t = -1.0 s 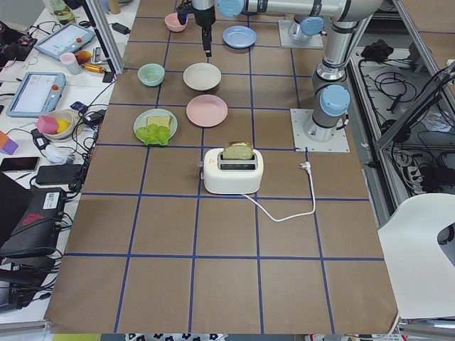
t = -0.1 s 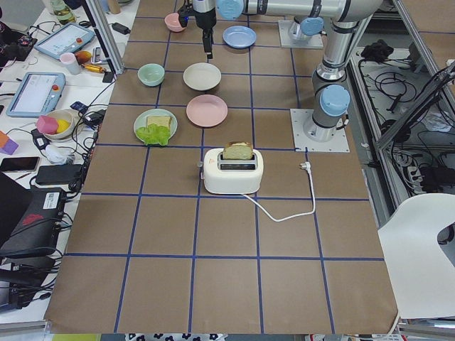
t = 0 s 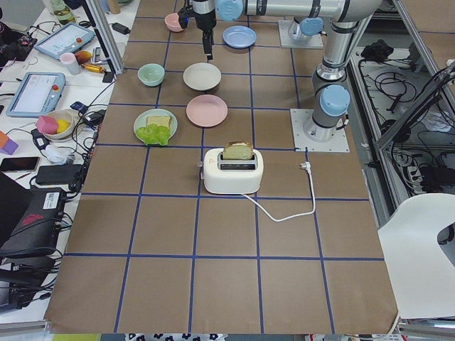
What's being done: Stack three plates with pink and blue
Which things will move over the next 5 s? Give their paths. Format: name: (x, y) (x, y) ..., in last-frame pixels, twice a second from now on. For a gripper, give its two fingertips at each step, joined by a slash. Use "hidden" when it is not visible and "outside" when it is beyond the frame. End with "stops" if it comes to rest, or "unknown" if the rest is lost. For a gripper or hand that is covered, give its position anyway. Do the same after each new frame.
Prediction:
pink plate: (207, 111) (207, 111) (207, 111) (207, 111) (206, 111) (199, 105) (201, 87) (205, 68) (204, 70) (203, 73) (202, 75)
blue plate: (240, 36) (240, 36) (240, 36) (240, 36) (240, 36) (240, 36) (238, 36) (237, 36) (232, 30) (226, 24) (221, 26)
left gripper: (210, 60)/(210, 56) (210, 76)/(210, 72) (210, 87)/(210, 82) (210, 97)/(210, 91) (210, 102)/(209, 98) (201, 91)/(201, 88) (202, 72)/(202, 70) (204, 53)/(204, 51) (198, 53)/(198, 50) (193, 53)/(193, 50) (192, 52)/(192, 49)
right gripper: outside outside outside outside (241, 27)/(241, 24) (240, 30)/(240, 26) (240, 29)/(240, 26) (240, 28)/(240, 26) (236, 21)/(236, 19) (232, 14)/(232, 11) (227, 15)/(227, 13)

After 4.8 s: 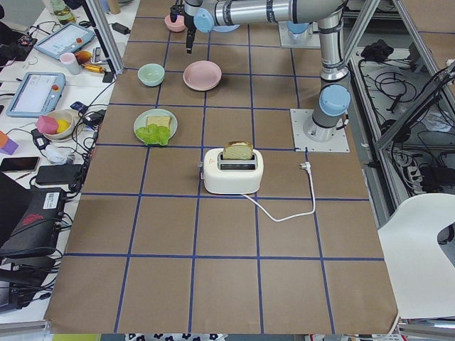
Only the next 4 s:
blue plate: (223, 20) (217, 34) (211, 48) (205, 63) (203, 67) (202, 71) stops
left gripper: (189, 53)/(189, 50) (197, 51)/(197, 48) (204, 49)/(204, 46) (212, 47)/(212, 44) stops
right gripper: (229, 9)/(229, 7) (224, 23)/(224, 21) (218, 37)/(219, 34) (213, 51)/(214, 48) outside outside outside outside outside

